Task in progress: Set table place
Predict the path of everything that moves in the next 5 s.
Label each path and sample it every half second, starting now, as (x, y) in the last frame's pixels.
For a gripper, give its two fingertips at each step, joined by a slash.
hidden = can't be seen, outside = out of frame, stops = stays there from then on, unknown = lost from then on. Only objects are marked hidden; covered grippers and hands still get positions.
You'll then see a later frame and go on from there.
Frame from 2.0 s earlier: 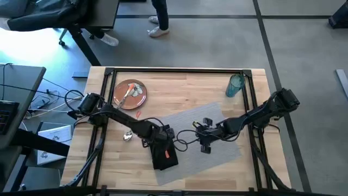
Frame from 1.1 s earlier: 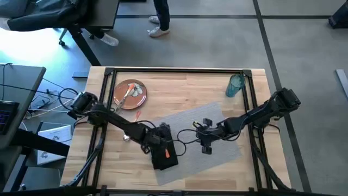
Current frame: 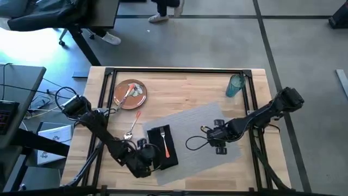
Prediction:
gray placemat: (190, 142) (190, 142) (188, 142) (184, 144) (181, 145) stops
black folded napkin: (163, 148) (163, 148) (160, 145) (155, 143) (152, 141) stops
orange-handled fork: (165, 143) (165, 143) (162, 141) (159, 139) (156, 138) stops
left gripper: (154, 163)/(152, 166) (155, 165)/(153, 167) (151, 162)/(150, 164) (144, 158)/(142, 160) (145, 149)/(142, 153) (149, 136)/(146, 142) (143, 123)/(141, 131) (138, 111)/(136, 120) (129, 97)/(135, 104) (125, 90)/(133, 95) (126, 92)/(131, 95)
right gripper: (209, 137)/(210, 141) (214, 136)/(215, 139) (212, 137)/(212, 140) (211, 141)/(211, 144) (207, 139)/(206, 142) (203, 134)/(202, 138) (201, 131)/(199, 136) (198, 128)/(196, 133) (196, 123)/(193, 128) (195, 120)/(192, 125) (195, 121)/(192, 126)

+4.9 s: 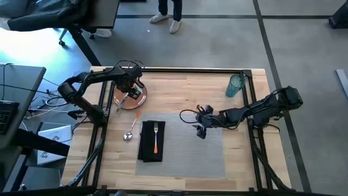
orange-handled knife: (125, 99) (126, 99) (126, 100) (148, 111) (165, 121) (172, 120) (173, 120) (182, 122) (189, 123) (194, 125) (199, 127)
left gripper: (126, 92)/(131, 95) (128, 94)/(130, 95) (130, 95)/(132, 97) (152, 108)/(153, 110) (177, 120)/(177, 122) (186, 119)/(186, 122) (187, 117)/(187, 119) (185, 118)/(186, 123) (183, 120)/(185, 127) (184, 122)/(186, 128) (185, 124)/(187, 130)
right gripper: (195, 121)/(192, 126) (195, 121)/(192, 126) (198, 120)/(195, 126) (199, 120)/(196, 129) (199, 119)/(197, 130) (190, 114)/(185, 125) (183, 111)/(183, 122) (183, 115)/(184, 121) (185, 118)/(186, 120) (191, 118)/(192, 120) (196, 118)/(197, 120)

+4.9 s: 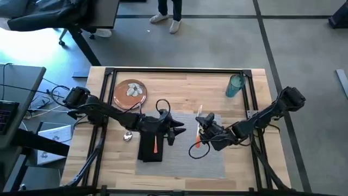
orange-handled knife: (198, 127) (199, 127) (200, 127) (201, 127) (197, 124) (197, 121) (200, 119) (202, 117) (204, 117) (204, 120) (204, 122)
left gripper: (184, 124)/(186, 130) (189, 126)/(190, 130) (193, 127)/(194, 131) (197, 128)/(197, 132) (197, 129)/(197, 132) (197, 128)/(197, 131) (197, 126)/(197, 128) (198, 124)/(197, 126) (198, 123)/(197, 126) (197, 126)/(197, 128) (197, 128)/(196, 131)
right gripper: (196, 118)/(197, 120) (196, 118)/(197, 120) (197, 118)/(198, 120) (197, 118)/(198, 120) (194, 114)/(195, 117) (194, 112)/(195, 113) (198, 114)/(198, 116) (200, 122)/(199, 127) (202, 127)/(199, 133) (200, 124)/(199, 131) (199, 122)/(199, 128)

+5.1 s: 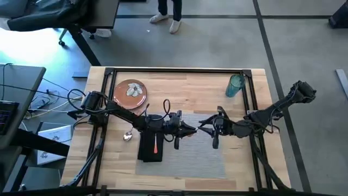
gray placemat: (181, 145) (181, 145) (181, 145) (181, 145) (182, 145) (185, 145) (191, 146) stops
black folded napkin: (152, 141) (152, 141) (152, 141) (152, 141) (153, 142) (154, 143) (162, 146) stops
orange-handled fork: (156, 138) (156, 138) (156, 138) (156, 138) (157, 138) (158, 139) (166, 142) stops
orange-handled knife: (204, 122) (205, 121) (213, 121) (214, 135) (215, 140) (217, 139) stops
left gripper: (197, 128)/(196, 131) (197, 129)/(197, 132) (196, 129)/(195, 134) (191, 129)/(191, 135) (190, 130)/(190, 135) (191, 131)/(191, 136) (191, 131)/(191, 137) (189, 132)/(189, 138) (187, 134)/(188, 138) stops
right gripper: (198, 122)/(198, 128) (201, 120)/(201, 123) (207, 123)/(207, 125) (211, 136)/(211, 138) (213, 140)/(214, 141) (215, 137)/(215, 138) stops

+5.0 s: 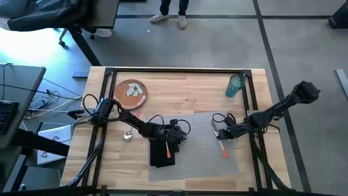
gray placemat: (191, 146) (191, 146) (190, 147) (189, 149) (189, 149) (188, 149) (186, 148) (184, 148) stops
black folded napkin: (162, 146) (162, 146) (161, 148) (159, 151) (159, 151) (158, 150) (156, 147) (153, 146) stops
orange-handled fork: (166, 142) (166, 142) (165, 144) (163, 148) (163, 148) (162, 147) (161, 145) (158, 143) (155, 143) stops
left gripper: (186, 134)/(186, 138) (186, 134)/(186, 138) (182, 137)/(182, 141) (164, 145)/(163, 149) (153, 150)/(152, 152) (146, 152)/(145, 154) (144, 150)/(143, 152) (139, 143)/(136, 146) (134, 134)/(130, 139) (134, 124)/(131, 130) (133, 125)/(131, 127)
right gripper: (216, 135)/(217, 138) (219, 132)/(220, 137) (216, 132)/(218, 137) (220, 137)/(221, 140) (225, 140)/(226, 143) (227, 143)/(229, 145) (226, 145)/(227, 147) (225, 144)/(226, 146) (223, 142)/(224, 145) stops

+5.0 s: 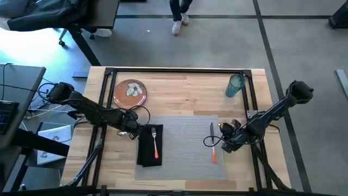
orange-handled spoon: (131, 126) (138, 124) (160, 136) (166, 136) (171, 136) (172, 135) (172, 134) (178, 134) (198, 133) (203, 138) (206, 141)
left gripper: (133, 125)/(131, 127) (140, 122)/(139, 125) (162, 135)/(160, 137) (167, 135)/(165, 137) (171, 134)/(169, 137) (172, 133)/(170, 137) (172, 132)/(170, 137) (169, 133)/(166, 141) (161, 143)/(158, 150) stops
right gripper: (222, 140)/(223, 144) (216, 134)/(216, 140) (196, 127)/(195, 132) (185, 130)/(184, 135) (177, 132)/(175, 137) (176, 133)/(175, 137) (176, 134)/(176, 137) (182, 135)/(182, 137) (202, 136)/(201, 138) (205, 141)/(203, 142) (208, 143)/(205, 144)

